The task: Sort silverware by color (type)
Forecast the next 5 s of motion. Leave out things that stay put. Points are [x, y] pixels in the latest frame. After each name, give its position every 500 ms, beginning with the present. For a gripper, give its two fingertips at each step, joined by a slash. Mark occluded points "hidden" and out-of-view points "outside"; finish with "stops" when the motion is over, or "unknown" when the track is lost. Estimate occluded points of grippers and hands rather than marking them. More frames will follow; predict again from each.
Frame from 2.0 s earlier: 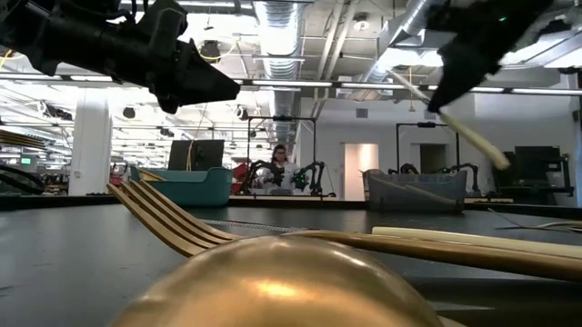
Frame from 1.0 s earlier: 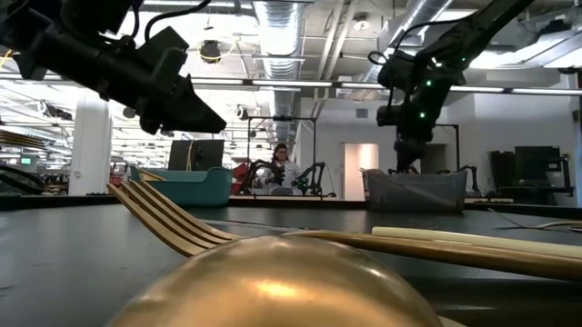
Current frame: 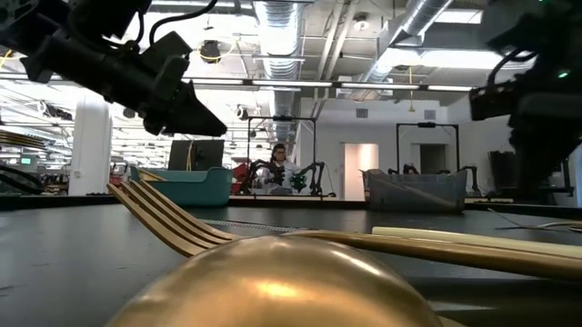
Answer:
gold fork: [562, 224] [562, 224] [541, 223] [487, 218] [487, 218] [487, 218] [489, 219] [468, 204] [380, 140] [316, 123] [285, 107]
left gripper: [226, 128]/[220, 136] [229, 127]/[222, 135] [228, 123]/[222, 131] [224, 115]/[216, 124] [209, 87]/[202, 96] [197, 101]/[191, 107] [197, 133]/[191, 138] [206, 130]/[199, 136] [218, 108]/[212, 117] [235, 65]/[231, 78] [235, 66]/[231, 77]
right gripper: [522, 196]/[531, 194] [549, 215]/[559, 216] [530, 219]/[540, 221] [442, 197]/[448, 200] [402, 172]/[411, 180] [425, 194]/[436, 202] [463, 215]/[473, 220] [441, 201]/[448, 205] [349, 123]/[354, 126] [290, 100]/[295, 105] [263, 86]/[267, 92]

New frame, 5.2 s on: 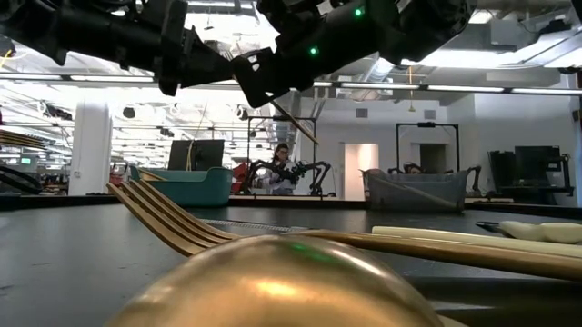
gold fork: [272, 100] [236, 90] [85, 29] hidden hidden hidden hidden hidden hidden hidden hidden
cream-handled serrated knife: [405, 234] [405, 234] [405, 234] [405, 234] [405, 234] [405, 234] [405, 234] [404, 234] [409, 238] [425, 241] [440, 236]
gold fork: [341, 239] [341, 239] [341, 239] [341, 239] [341, 239] [341, 239] [341, 239] [342, 239] [353, 245] [360, 248] [360, 248]
left gripper: [235, 66]/[231, 77] [230, 79]/[225, 85] [107, 25]/[103, 31] [81, 42]/[57, 56] [85, 80]/[36, 105] [155, 65]/[134, 79] [207, 61]/[203, 69] [227, 68]/[223, 79] [220, 61]/[217, 76] [218, 66]/[214, 80] [216, 72]/[211, 84]
right gripper: [252, 81]/[256, 86] [249, 82]/[254, 88] [272, 88]/[277, 93] [296, 106]/[301, 111] [319, 126]/[325, 133] [348, 126]/[356, 133] [379, 142]/[390, 148] [410, 192]/[429, 198] [413, 231]/[445, 236] [390, 228]/[416, 232] [387, 223]/[404, 226]

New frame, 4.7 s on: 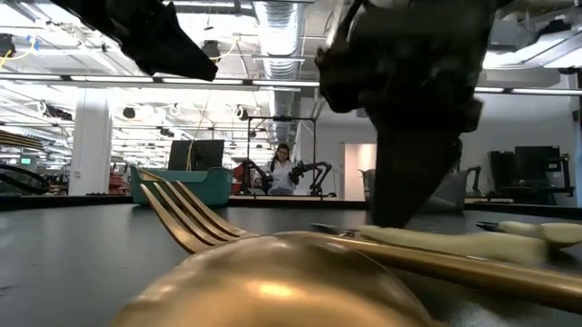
cream-handled serrated knife: [432, 241] [445, 232] [451, 226] [437, 198] [405, 131] [403, 148] [415, 180] [420, 190] stops
cream-handled knife: [533, 231] [533, 231] [541, 230] [553, 228] stops
left gripper: [217, 68]/[213, 81] [214, 74]/[209, 85] [213, 78]/[207, 88] [212, 80]/[207, 91] [211, 86]/[206, 95] [211, 116]/[204, 124] [218, 118]/[209, 127] [220, 118]/[211, 126] [219, 116]/[210, 124] [221, 120]/[212, 128] [221, 121]/[212, 130]
right gripper: [375, 225]/[396, 229] [395, 221]/[410, 224] [409, 222]/[420, 225] [405, 199]/[413, 201] [383, 128]/[389, 130] [394, 146]/[400, 148] [400, 166]/[406, 168] [412, 175]/[420, 177] [423, 177]/[431, 180] [373, 126]/[380, 133] [343, 185]/[365, 187]

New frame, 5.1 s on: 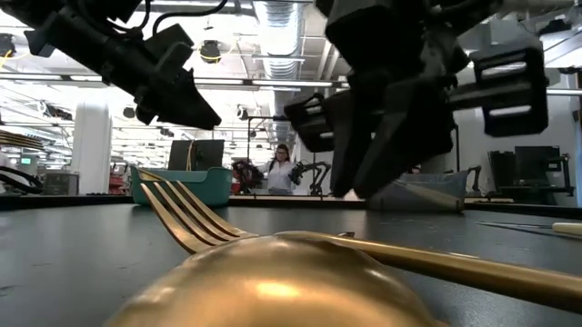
gold fork: [360, 248] [346, 252] [336, 262] [260, 189] [263, 203] [265, 218] stops
gold spoon: [276, 283] [205, 285] [159, 233] [284, 167] [288, 133] [292, 99] [288, 81] [286, 77] [284, 85] [286, 97] [286, 94]
gold utensil with curved neck: hidden hidden [244, 289] [306, 285] stops
left gripper: [221, 121]/[212, 130] [219, 124]/[210, 132] [219, 124]/[210, 132] [221, 121]/[212, 130] [229, 104]/[221, 114] [237, 88]/[229, 99] [242, 72]/[234, 83] [243, 74]/[234, 84] [245, 67]/[238, 75] [240, 88]/[236, 95] [229, 69]/[227, 80]
right gripper: [337, 196]/[362, 198] [326, 240]/[356, 244] [295, 234]/[307, 241] [326, 165]/[334, 169] [319, 135]/[326, 139] [312, 104]/[319, 109] [303, 88]/[310, 92] [310, 84]/[317, 89] [315, 87]/[320, 93] stops

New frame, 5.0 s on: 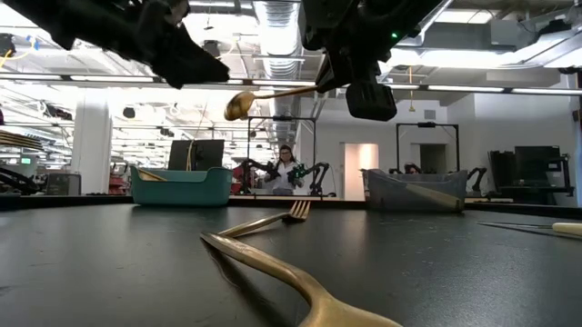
gold spoon: [286, 94] [275, 85] [256, 76] [215, 82] [197, 111] [179, 141] [167, 161] [165, 169] [163, 177] stops
left gripper: [229, 69]/[227, 80] [215, 68]/[216, 87] [208, 70]/[209, 86] [204, 77]/[203, 82] [179, 101]/[177, 104] [154, 126]/[150, 127] [148, 135]/[143, 136] [170, 122]/[165, 124] [191, 109]/[187, 113] [198, 110]/[192, 116] [193, 121]/[186, 129]
right gripper: [316, 85]/[321, 93] [306, 77]/[311, 84] [298, 67]/[304, 74] [298, 69]/[303, 75] [300, 87]/[306, 95] [302, 105]/[309, 114] [299, 122]/[307, 131] [289, 136]/[298, 144] [279, 151]/[288, 157] [274, 167]/[285, 174] [273, 185]/[287, 194]

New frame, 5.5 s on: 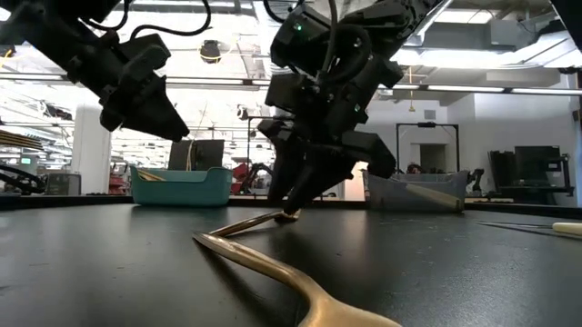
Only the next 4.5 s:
gold fork: [257, 221] [248, 221] [239, 207] [230, 177] [230, 167] [201, 138] [163, 104] [126, 69] [127, 86] [139, 116]
gold utensil with curved neck: [304, 285] [292, 285] [282, 284] stops
left gripper: [189, 132]/[180, 142] [189, 133]/[180, 143] [190, 132]/[181, 142] [221, 136]/[215, 144] [226, 162]/[219, 169] [197, 140]/[191, 147] [163, 105]/[158, 113] [130, 71]/[125, 79] [129, 72]/[124, 82] [138, 83]/[131, 93]
right gripper: [271, 203]/[288, 214] [268, 211]/[281, 219] [273, 205]/[281, 210] [264, 182]/[270, 186] [257, 173]/[264, 177] [240, 137]/[247, 145] [220, 93]/[227, 105] [200, 49]/[208, 66] [199, 57]/[205, 70] [201, 78]/[206, 86]

